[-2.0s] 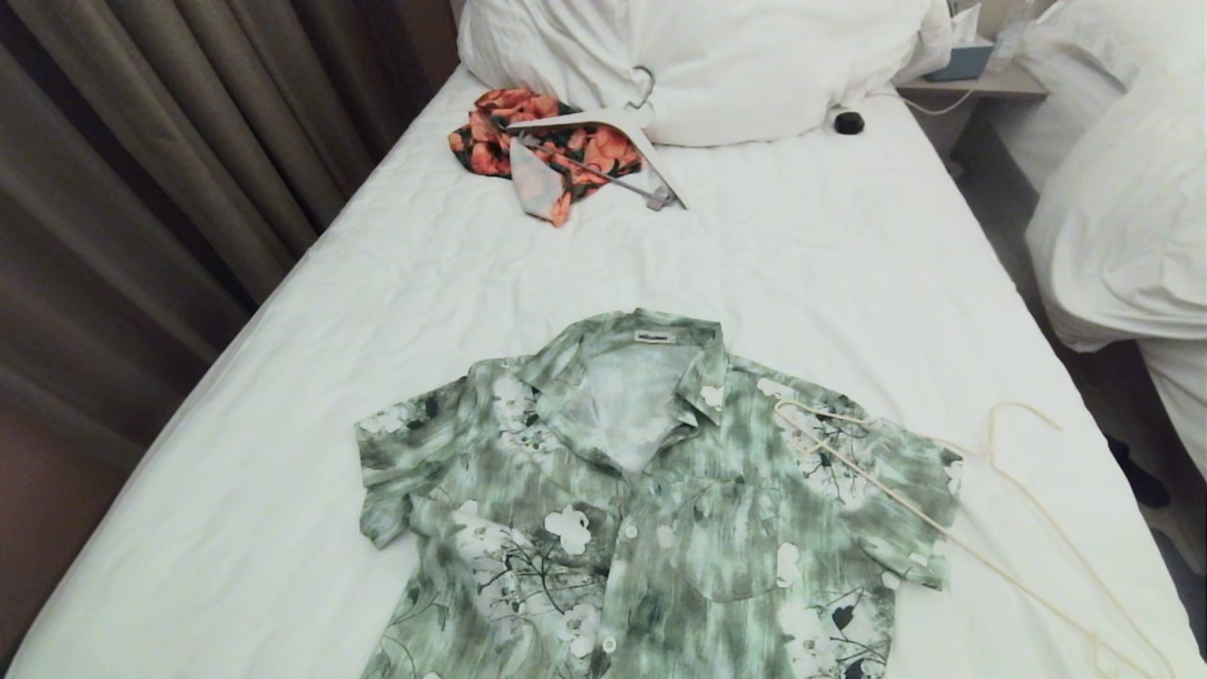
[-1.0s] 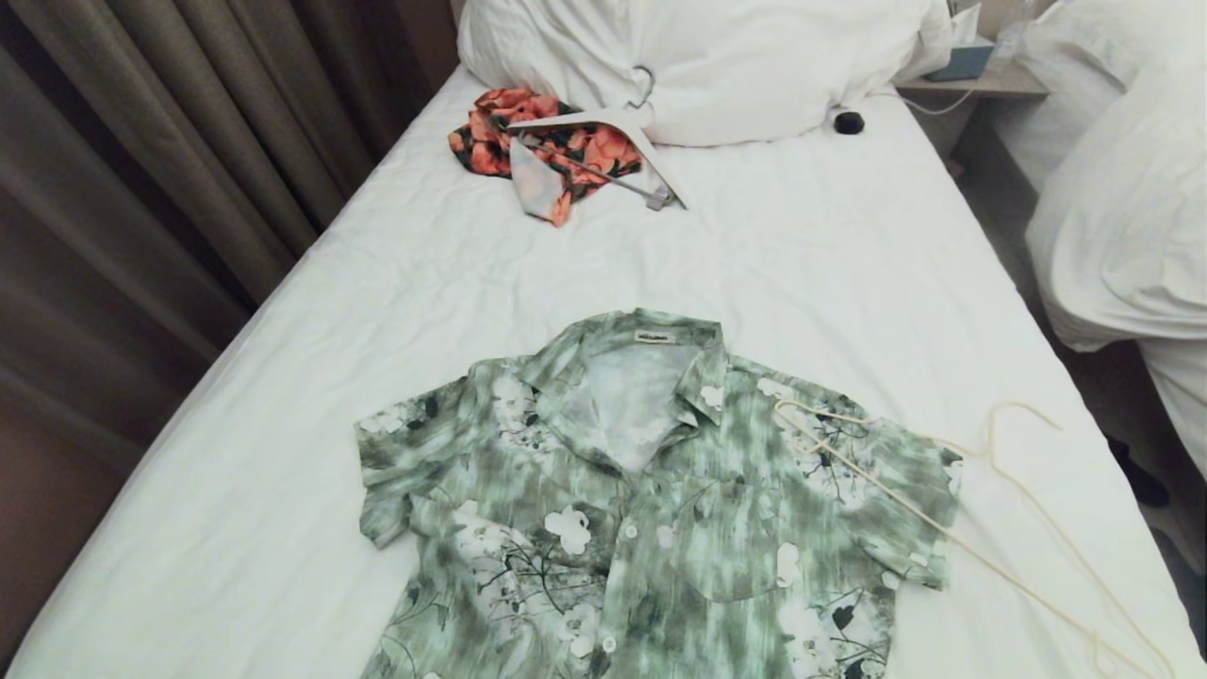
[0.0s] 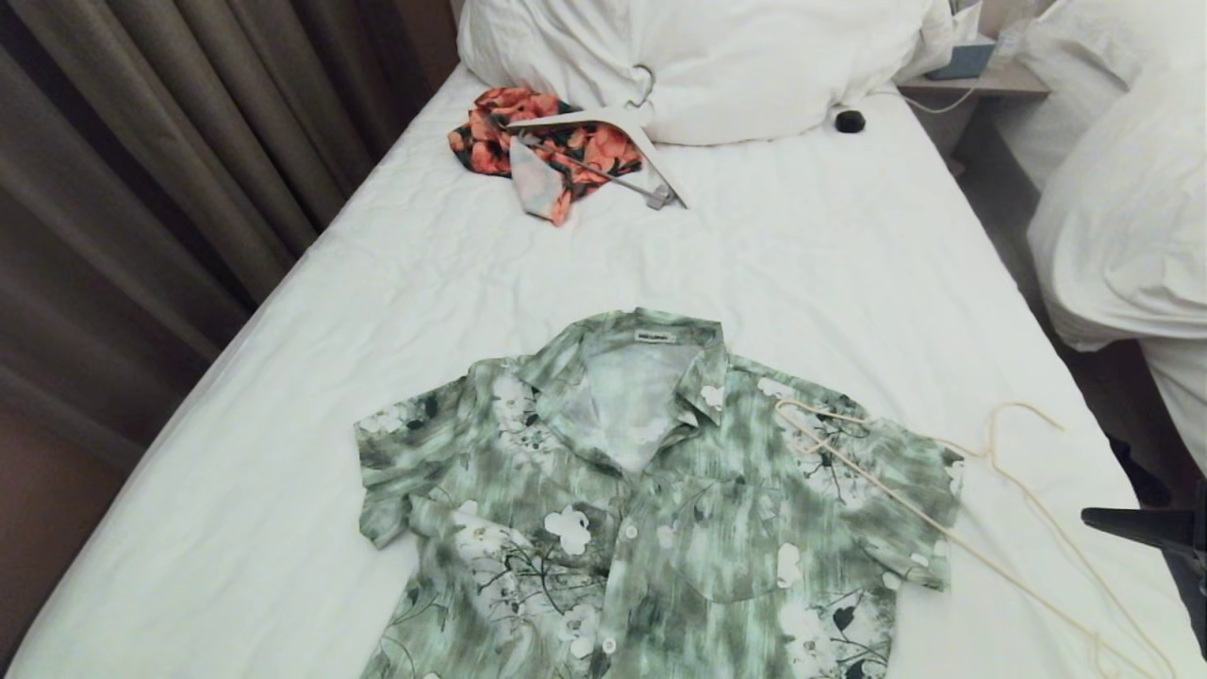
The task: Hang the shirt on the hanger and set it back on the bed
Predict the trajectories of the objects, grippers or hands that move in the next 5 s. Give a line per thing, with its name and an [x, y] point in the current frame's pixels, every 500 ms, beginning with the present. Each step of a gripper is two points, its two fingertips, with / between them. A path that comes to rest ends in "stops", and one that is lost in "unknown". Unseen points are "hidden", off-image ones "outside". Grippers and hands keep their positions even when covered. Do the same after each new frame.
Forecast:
cream wire hanger: [994, 528] [994, 528] [994, 528] [994, 528] [991, 528] [981, 523] [996, 511] [1027, 479] [1024, 433] [982, 425] [973, 411]
robot's right gripper: [1089, 521]/[1090, 522] [1074, 490]/[1075, 490] [1068, 505]/[1072, 525] [1025, 499]/[1028, 533] [988, 510]/[989, 536] [961, 514]/[960, 530] [977, 513]/[977, 514] [1013, 482]/[1013, 482] [1022, 449]/[1021, 447] [991, 470]/[989, 465] [979, 450]/[977, 445]

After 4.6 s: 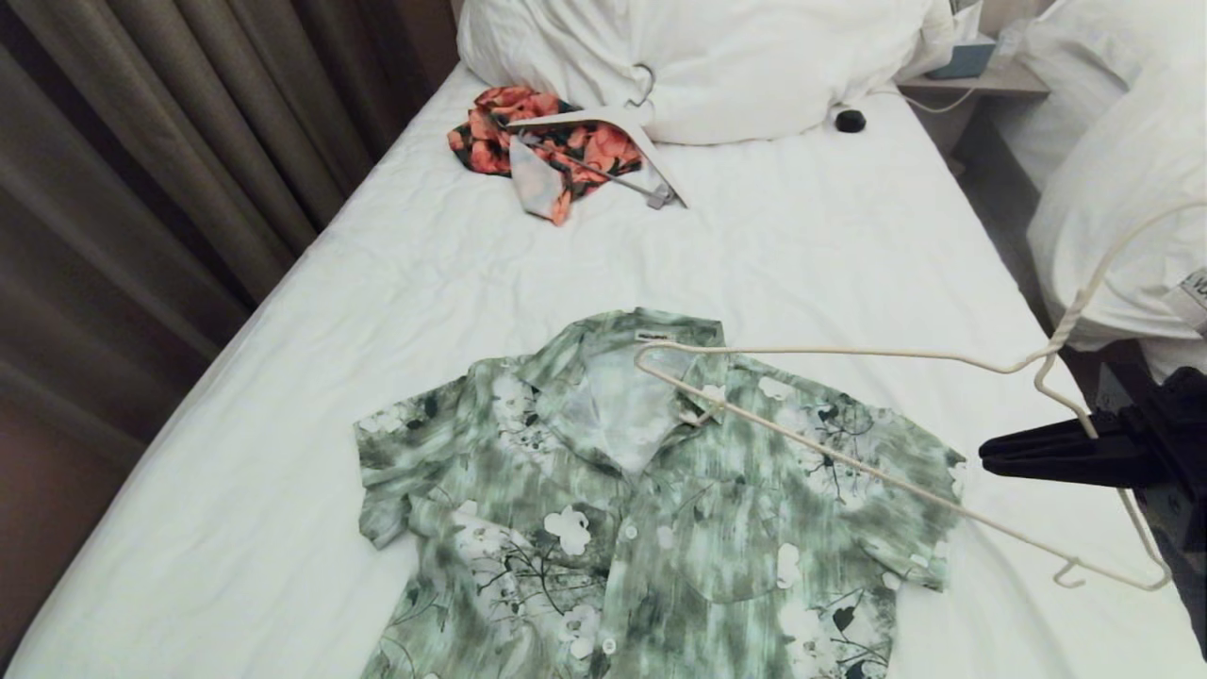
cream wire hanger: [973, 424] [975, 408] [996, 396] [1001, 361] [1015, 358] [1010, 361] [990, 366] [987, 368] [983, 370] [971, 377] [942, 392]
robot's left gripper: outside outside [173, 650]/[175, 651] [406, 538]/[407, 539] [548, 441]/[549, 441] [548, 402]/[570, 402] [516, 409]/[554, 407] [544, 412]/[587, 412] [562, 403]/[609, 404] [583, 407]/[606, 408] [586, 377]/[588, 377]
robot's right gripper: [984, 464]/[982, 459] [984, 445]/[983, 440] [1005, 430]/[1004, 425] [1012, 397]/[1012, 393] [1025, 389]/[1024, 385] [1019, 394]/[1018, 390] [1002, 397]/[1002, 394] [995, 402]/[994, 399] [991, 404]/[990, 400] [986, 406]/[986, 402] [951, 424]/[950, 421]

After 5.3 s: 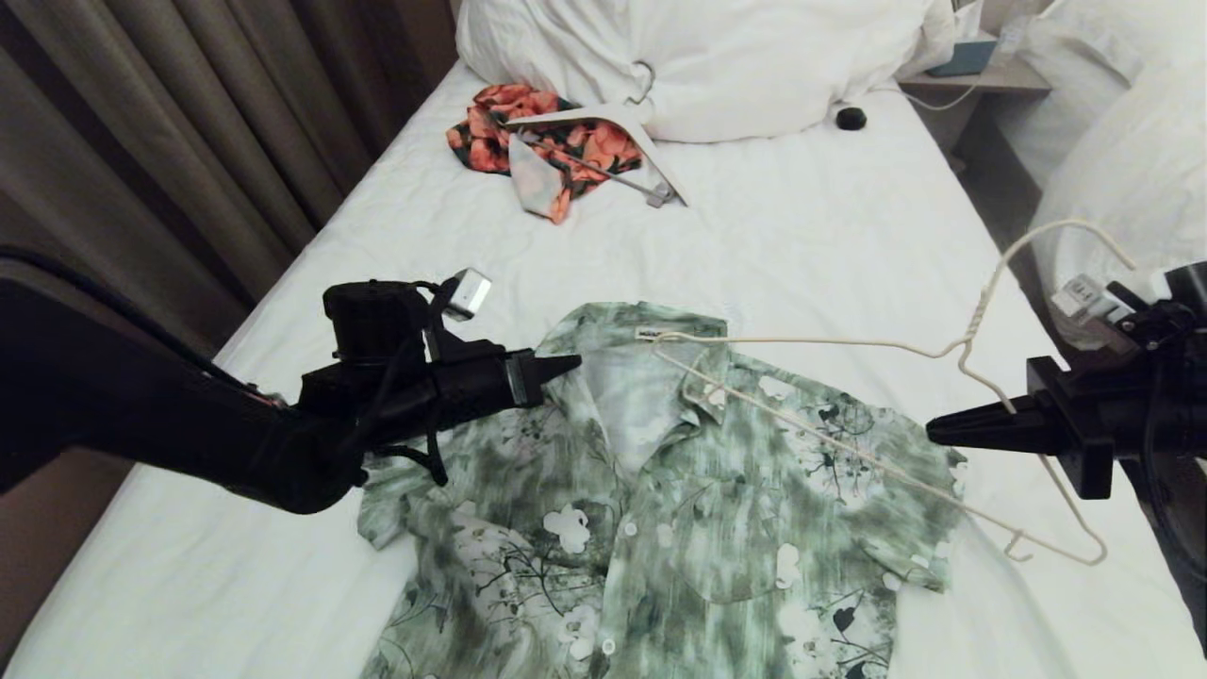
green floral shirt: [656, 509] [653, 509] [650, 508] [650, 506] [666, 513] [689, 517] [690, 517] [689, 517] [688, 517] [675, 521] [637, 529]
cream wire hanger: [922, 402] [885, 414] [846, 417] [826, 416] [847, 428] [843, 433] [852, 426] [862, 417] [866, 413] [831, 428] [749, 456]
robot's left gripper: [576, 365]/[578, 365] [565, 332]/[566, 331] [592, 307]/[594, 307] [664, 297]/[668, 298] [810, 330]/[815, 331] [932, 420]/[938, 423] [902, 411]/[1003, 451] [846, 450]/[1018, 545] [780, 559]/outside [588, 573]/[590, 576] [369, 459]/[370, 462]
robot's right gripper: [931, 437]/[930, 434] [896, 457]/[895, 454] [863, 454]/[862, 451] [840, 461]/[839, 457] [861, 473]/[859, 468] [859, 479]/[858, 474] [865, 482]/[864, 477] [867, 466]/[865, 461] [874, 461]/[872, 455] [848, 479]/[846, 474] [744, 535]/[742, 528]

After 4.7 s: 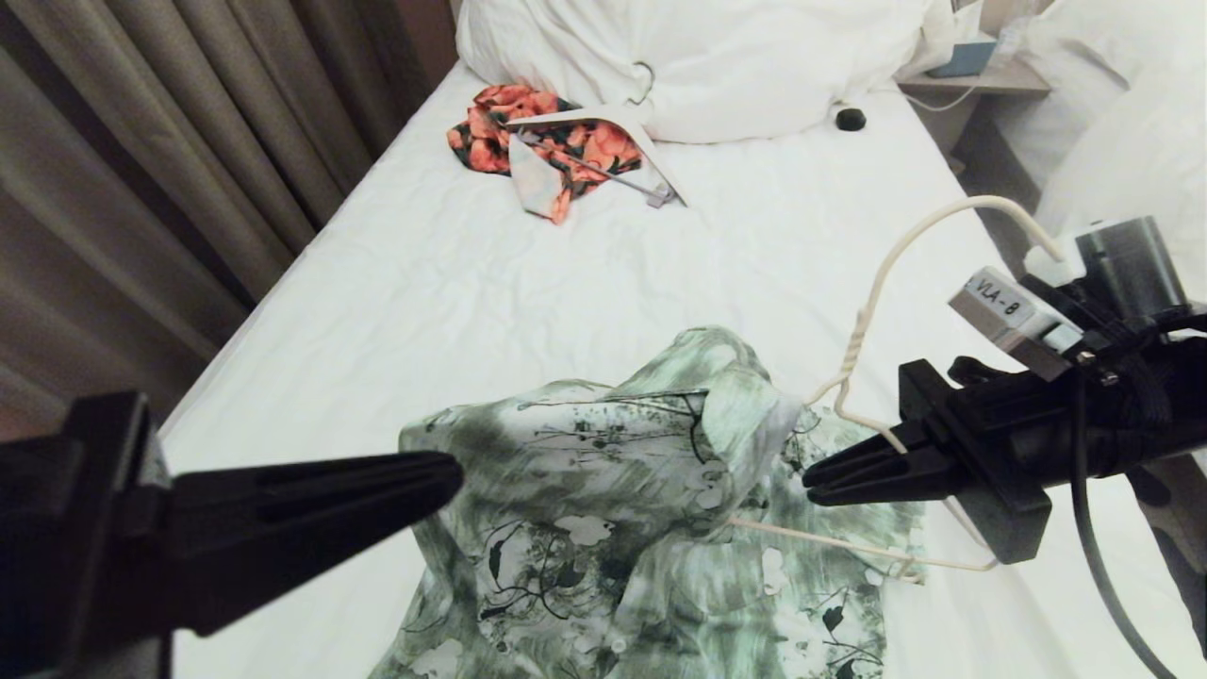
green floral shirt: [660, 524] [616, 534] [607, 536] [614, 538] [621, 540] [626, 548] [622, 562] [622, 564] [614, 561] [623, 552] [623, 528]
cream wire hanger: [792, 443] [710, 467] [703, 475] [716, 484] [732, 491] [748, 498] [741, 505] [743, 509] [700, 486] [701, 413] [699, 342]
robot's left gripper: [448, 487]/[450, 490] [360, 454]/[381, 512] [411, 441]/[465, 603] [474, 406]/[551, 566] [547, 405]/[638, 563] [598, 463]/[643, 542] [613, 497]/[619, 508] [611, 497]/[617, 508] [608, 480]/[614, 490] [632, 445]/[638, 454] [637, 406]/[643, 414]
robot's right gripper: [807, 496]/[805, 490] [717, 538]/[715, 531] [721, 543]/[719, 536] [733, 554]/[731, 547] [749, 559]/[747, 551] [765, 560]/[762, 552] [759, 539]/[757, 532] [763, 537]/[761, 530] [812, 586]/[784, 482] [964, 440]/[939, 362] [1043, 287]/[1025, 280]

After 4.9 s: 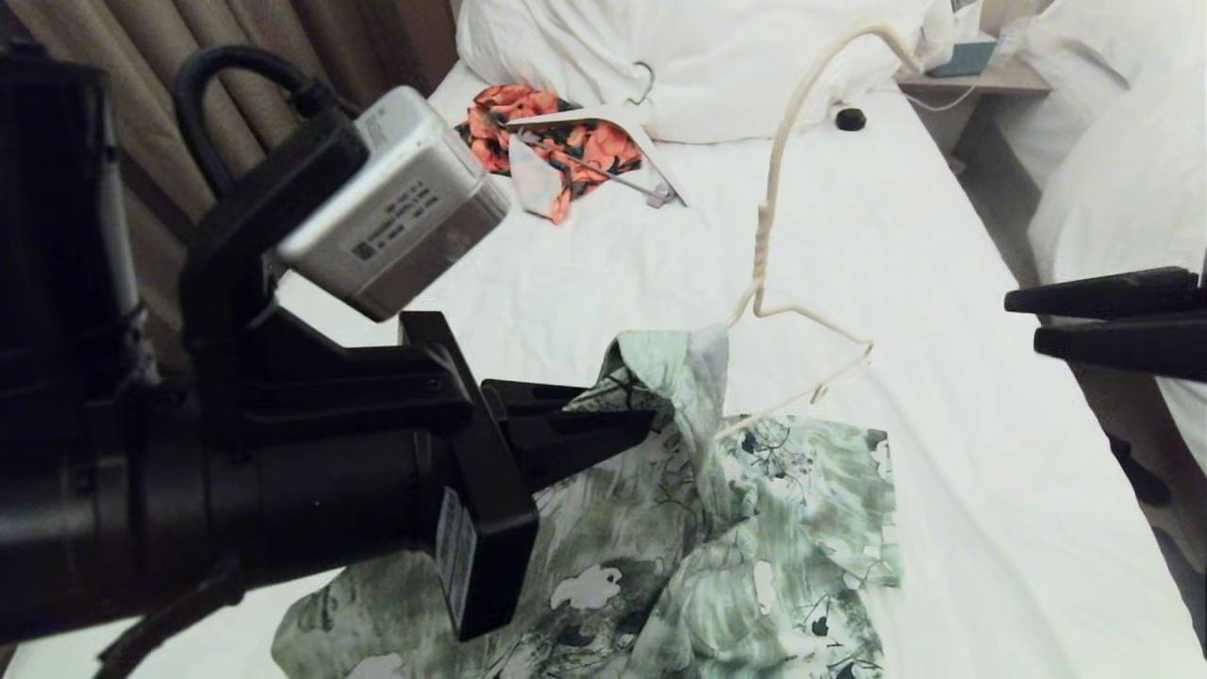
green floral shirt: [626, 539] [613, 498] [590, 477] [567, 466] [561, 463] [560, 462] [559, 453] [580, 472] [599, 498] [612, 518] [596, 513]
cream wire hanger: [700, 368] [697, 276] [679, 234] [662, 217] [653, 207] [649, 204] [640, 199] [624, 244] [617, 297] [604, 338] [570, 330]
robot's left gripper: [637, 421]/[643, 429] [646, 325]/[654, 331] [627, 299]/[635, 304] [606, 275]/[614, 280] [604, 272]/[612, 277] [605, 269]/[613, 273] [599, 234]/[607, 237] [594, 323]/[600, 327] [586, 381]/[592, 385] [557, 457]/[562, 462] [519, 445]/[525, 451]
robot's right gripper: [1032, 340]/[1006, 301] [998, 314]/[1007, 318] [1002, 371]/[1002, 372] [857, 382]/[858, 382] [726, 395]/[750, 395] [678, 413]/[735, 409] [702, 411]/[703, 411] [765, 361]/[766, 362] [792, 355]/[793, 356] [800, 346]/[801, 347] [794, 331]/[795, 331]

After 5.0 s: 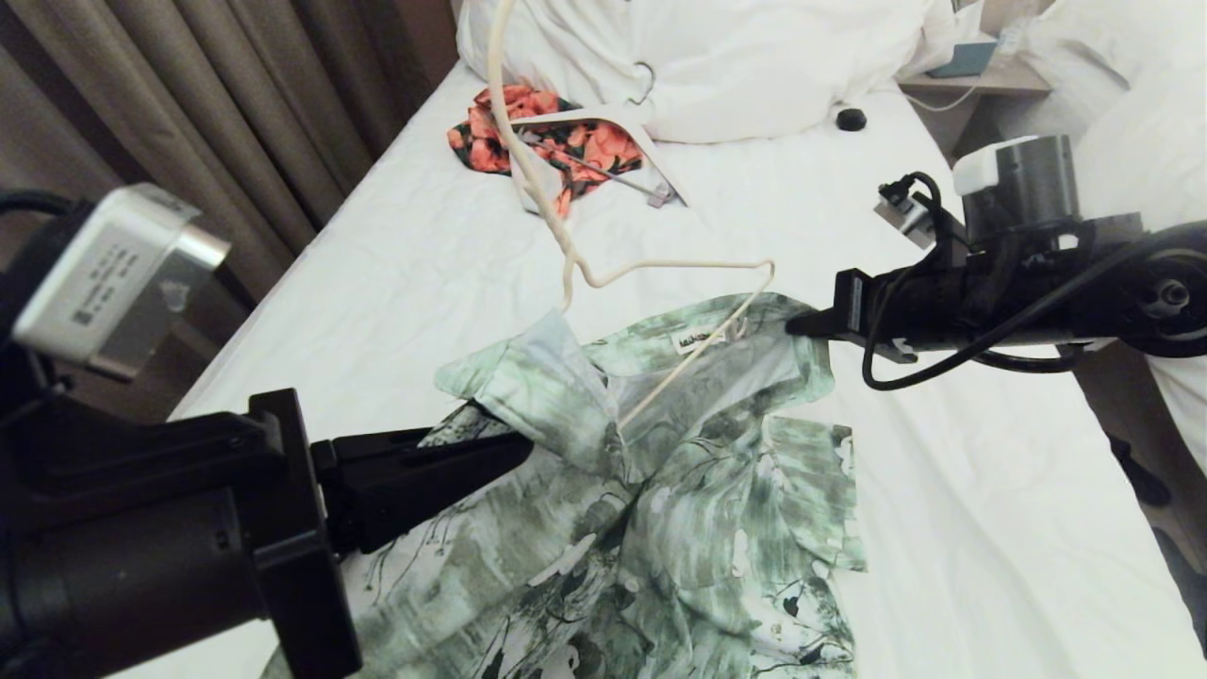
green floral shirt: [596, 513] [613, 513] [622, 509] [634, 498] [667, 485] [702, 469] [717, 441] [699, 385] [687, 363] [640, 369] [632, 407]
cream wire hanger: [570, 330] [578, 359] [594, 364] [624, 356] [677, 333] [725, 299] [745, 253] [729, 184] [715, 157] [692, 168] [694, 387]
robot's left gripper: [519, 445]/[525, 451] [520, 482]/[525, 489] [524, 481]/[529, 487] [541, 460]/[546, 466] [618, 419]/[624, 424] [684, 381]/[691, 384] [691, 321]/[698, 323] [659, 186]/[664, 185] [647, 150]/[651, 150] [639, 136]/[642, 135] [638, 136]/[641, 136]
robot's right gripper: [794, 331]/[795, 331] [788, 315]/[789, 316] [800, 314]/[802, 315] [796, 282]/[798, 282] [798, 253]/[800, 254] [792, 242]/[793, 243] [794, 263]/[795, 264] [827, 253]/[828, 254] [846, 228]/[856, 238] [878, 166]/[906, 216] [936, 170]/[937, 172]

